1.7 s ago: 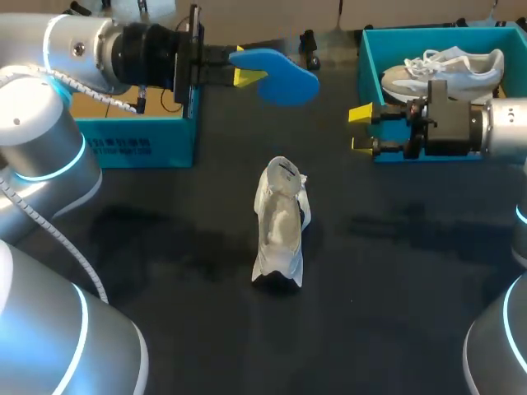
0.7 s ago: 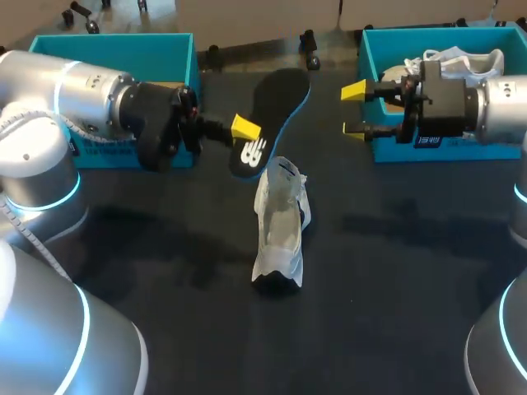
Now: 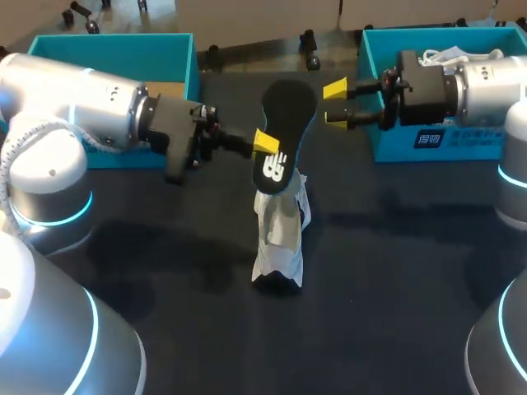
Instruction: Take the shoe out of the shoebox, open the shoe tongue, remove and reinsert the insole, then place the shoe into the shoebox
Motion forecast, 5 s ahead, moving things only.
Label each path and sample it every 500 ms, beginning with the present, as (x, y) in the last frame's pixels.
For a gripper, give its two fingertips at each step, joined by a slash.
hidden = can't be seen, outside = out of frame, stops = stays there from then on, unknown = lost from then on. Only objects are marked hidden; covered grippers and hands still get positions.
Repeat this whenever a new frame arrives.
black and blue insole: (286, 134) (292, 130) (298, 125) (303, 126) (306, 133) (308, 139) (307, 144) (308, 148) (306, 151) (304, 155) (302, 155)
robot's left gripper: (277, 149)/(277, 150) (293, 153)/(292, 154) (297, 150)/(297, 151) (299, 147)/(297, 151) (284, 135)/(269, 155) (281, 118)/(254, 140) (300, 107)/(261, 124) (309, 103)/(263, 113) (315, 99)/(265, 111) (322, 101)/(271, 108) (322, 102)/(270, 109)
robot's right gripper: (323, 96)/(325, 116) (314, 99)/(315, 115) (303, 104)/(304, 118) (302, 112)/(302, 113) (308, 121)/(308, 123) (307, 127)/(308, 128) (305, 131)/(305, 132) (308, 133)/(308, 134) (307, 136)/(307, 138) (304, 141)/(304, 142) (302, 141)/(302, 142)

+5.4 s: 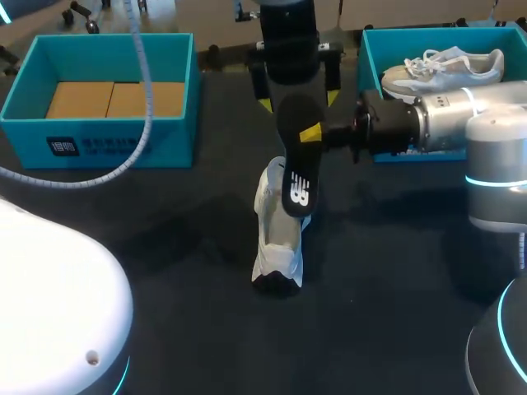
black and blue insole: (301, 154) (300, 154) (302, 154) (308, 148) (313, 145) (316, 144) (315, 140) (308, 136) (300, 136) (296, 140) (295, 139)
robot's left gripper: (325, 102)/(274, 108) (324, 103)/(273, 109) (323, 88)/(273, 105) (309, 77)/(265, 105) (292, 72)/(259, 108) (280, 75)/(256, 117) (277, 86)/(259, 126) (278, 95)/(265, 134) (286, 100)/(279, 136) (291, 103)/(287, 128) (294, 106)/(291, 123)
robot's right gripper: (300, 140)/(300, 141) (299, 139)/(300, 141) (304, 139)/(304, 140) (309, 133)/(309, 135) (313, 131)/(314, 132) (316, 129)/(316, 130) (316, 125)/(316, 126) (310, 119)/(310, 121) (299, 120)/(299, 121) (295, 125)/(295, 126) (294, 123)/(294, 125)

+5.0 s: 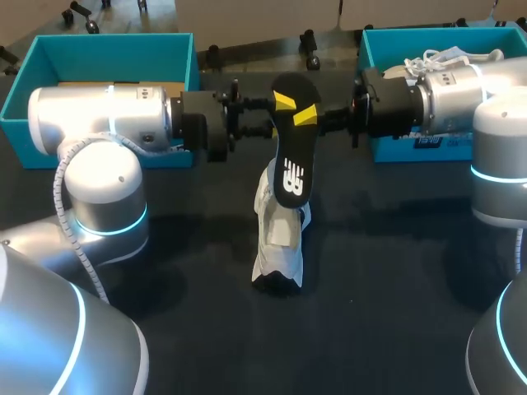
black and blue insole: (295, 139) (295, 142) (291, 144) (284, 143) (275, 141) (271, 142) (270, 143) (263, 142) (240, 137) (230, 146) (234, 172)
robot's left gripper: (294, 106)/(291, 123) (293, 116)/(292, 119) (291, 120)/(290, 123) (285, 123)/(285, 126) (277, 124)/(276, 128) (272, 124)/(272, 127) (272, 124)/(272, 128) (268, 126)/(268, 129) (253, 127)/(253, 130) (244, 140)/(244, 144) (243, 164)/(242, 168)
robot's right gripper: (294, 123)/(294, 125) (294, 123)/(294, 124) (297, 114)/(301, 136) (302, 122)/(315, 141) (302, 136)/(323, 140) (304, 135)/(330, 138) (305, 135)/(331, 139) (303, 156)/(331, 150) (302, 170)/(329, 153) (302, 184)/(324, 157) (295, 198)/(315, 168)

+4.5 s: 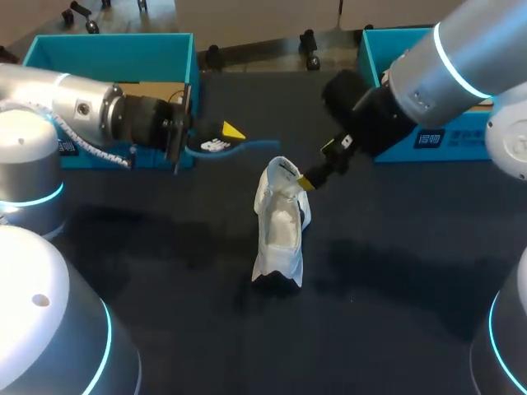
black and blue insole: (230, 146) (234, 172) (239, 189) (241, 192) (242, 191) (245, 193) (249, 202) (251, 205) (253, 207) (258, 213) (265, 220)
robot's left gripper: (244, 140)/(244, 144) (243, 164)/(242, 168) (252, 183)/(252, 186) (253, 183)/(252, 186) (254, 184)/(253, 188) (254, 188)/(254, 192) (258, 205)/(257, 208) (261, 204)/(260, 207) (259, 207)/(258, 211) (264, 209)/(263, 213) (268, 219)/(267, 222)
robot's right gripper: (302, 184)/(324, 157) (295, 198)/(315, 168) (297, 206)/(319, 177) (298, 207)/(320, 178) (298, 207)/(320, 178) (307, 219)/(321, 181) (317, 224)/(323, 183) (319, 224)/(324, 182) (323, 229)/(323, 185) stops

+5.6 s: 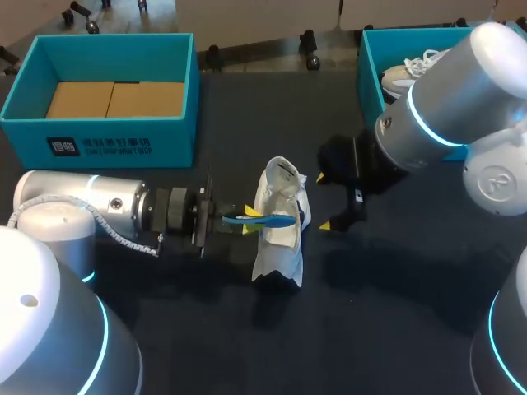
black and blue insole: (260, 221) (264, 225) (272, 227) (277, 226) (278, 227) (279, 227) (279, 226) (278, 224) stops
robot's left gripper: (265, 221)/(264, 225) (267, 226)/(267, 229) (273, 225)/(273, 227) (277, 222)/(277, 225) (274, 224)/(273, 227) (275, 217)/(274, 226) (275, 208)/(273, 230) (271, 224)/(270, 226) (271, 221)/(271, 224) (273, 216)/(272, 226) (276, 213)/(272, 234)

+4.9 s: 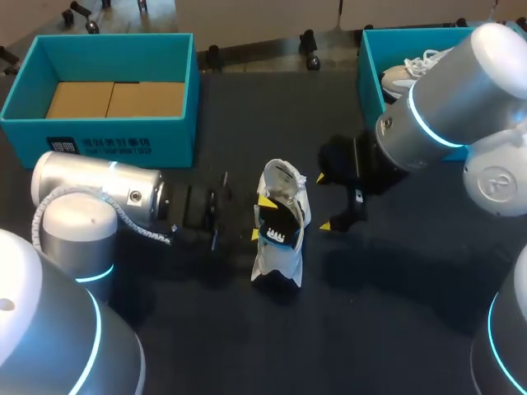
robot's left gripper: (276, 210)/(272, 231) (272, 229)/(271, 232) (277, 224)/(276, 226) (280, 215)/(274, 241) (276, 233)/(275, 236) (280, 226)/(279, 233) (276, 230)/(274, 238) (277, 230)/(276, 232) (278, 216)/(273, 239) (276, 237)/(275, 239) (278, 228)/(276, 237)

